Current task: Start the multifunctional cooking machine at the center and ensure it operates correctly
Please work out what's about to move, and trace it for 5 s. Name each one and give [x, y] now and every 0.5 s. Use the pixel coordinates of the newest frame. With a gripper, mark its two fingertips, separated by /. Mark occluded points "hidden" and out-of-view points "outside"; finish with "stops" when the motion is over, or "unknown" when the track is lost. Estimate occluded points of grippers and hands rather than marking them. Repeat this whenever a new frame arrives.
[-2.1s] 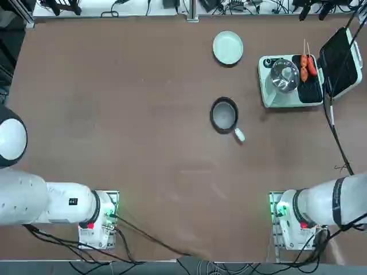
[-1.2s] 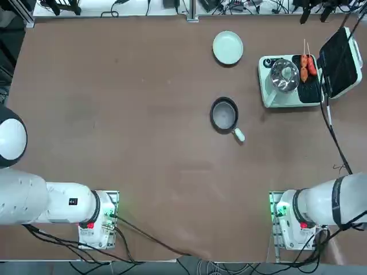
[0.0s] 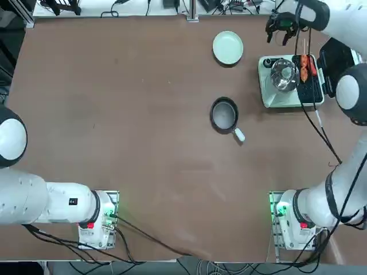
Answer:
right gripper: [268, 42]/[284, 45] [265, 45]/[280, 49] [264, 53]/[278, 56] [264, 54]/[277, 58] [263, 58]/[275, 61] [263, 60]/[273, 62] [264, 61]/[272, 63] stops

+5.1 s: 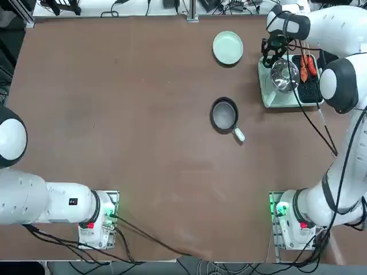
right gripper: [265, 62]/[270, 64] [265, 62]/[270, 64] [265, 63]/[270, 63] [265, 63]/[269, 62] [266, 64]/[269, 61] [266, 64]/[269, 61] [266, 64]/[270, 61] [263, 55]/[274, 49] [273, 38]/[288, 32] [283, 21]/[301, 16] [292, 13]/[312, 9]

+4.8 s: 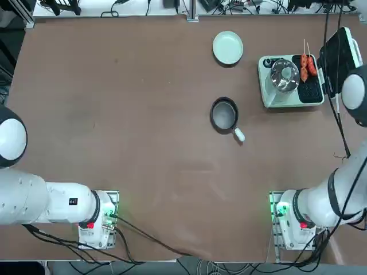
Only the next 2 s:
right gripper: [288, 12]/[308, 8] [296, 13]/[316, 11] [303, 14]/[323, 13] stops

